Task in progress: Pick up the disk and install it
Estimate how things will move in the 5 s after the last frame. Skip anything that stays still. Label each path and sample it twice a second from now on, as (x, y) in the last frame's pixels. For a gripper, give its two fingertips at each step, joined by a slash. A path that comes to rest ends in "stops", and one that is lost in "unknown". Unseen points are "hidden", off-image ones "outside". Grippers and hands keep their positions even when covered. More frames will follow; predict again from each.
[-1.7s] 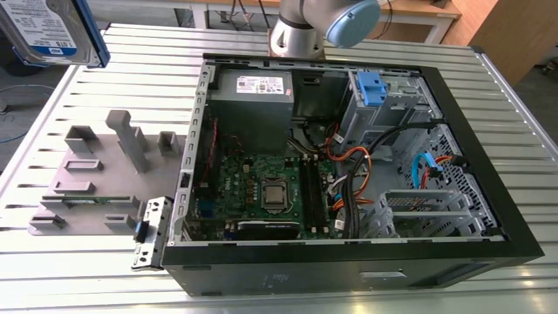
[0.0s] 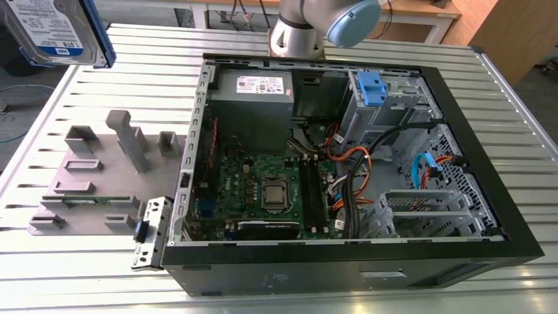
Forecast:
hard disk in blue caddy: (51, 17) (54, 17) (56, 17) (58, 17) (62, 17) (66, 17) (70, 17) (72, 17) (74, 17) stops

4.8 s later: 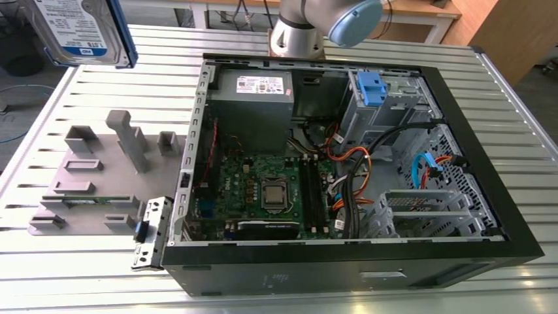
hard disk in blue caddy: (77, 17) (79, 17) (82, 17) (86, 18) (91, 18) (96, 18) (102, 18) (107, 18) (112, 18) (118, 18) (123, 19)

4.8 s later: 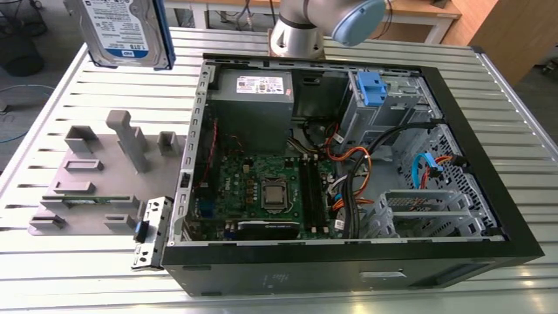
hard disk in blue caddy: (121, 18) (127, 19) (134, 19) (144, 20) (154, 20) (164, 20) (173, 20) (180, 20) (186, 20) (192, 21) (198, 21)

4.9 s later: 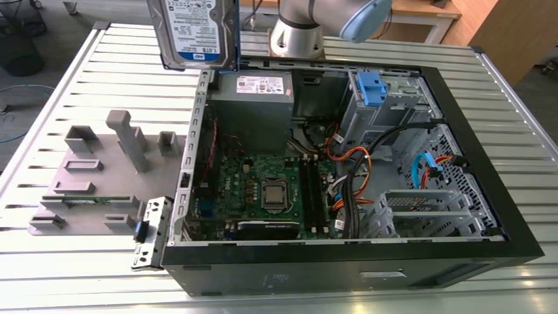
hard disk in blue caddy: (196, 21) (203, 21) (209, 21) (216, 22) (222, 22) (228, 22) (234, 22) (239, 22) (246, 22) (253, 23) (259, 23)

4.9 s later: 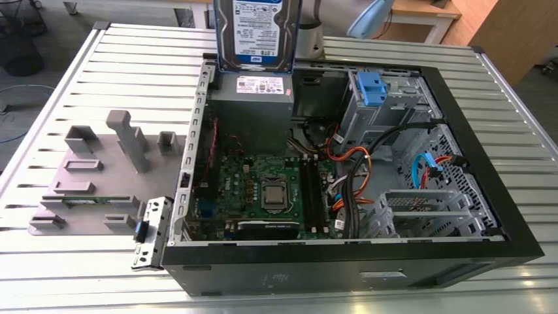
hard disk in blue caddy: (258, 23) (265, 23) (272, 24) (280, 24) (289, 24) (297, 25) (304, 25) (312, 25) (318, 25) stops

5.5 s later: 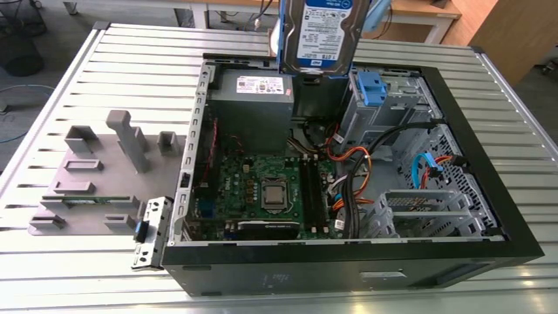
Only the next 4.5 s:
hard disk in blue caddy: (322, 25) (323, 27) (324, 28) (324, 30) (325, 30) (326, 31) (326, 32) stops
gripper: outside outside outside outside outside outside/(334, 1) outside/(334, 1) outside/(334, 2) outside/(334, 4) outside/(335, 6)

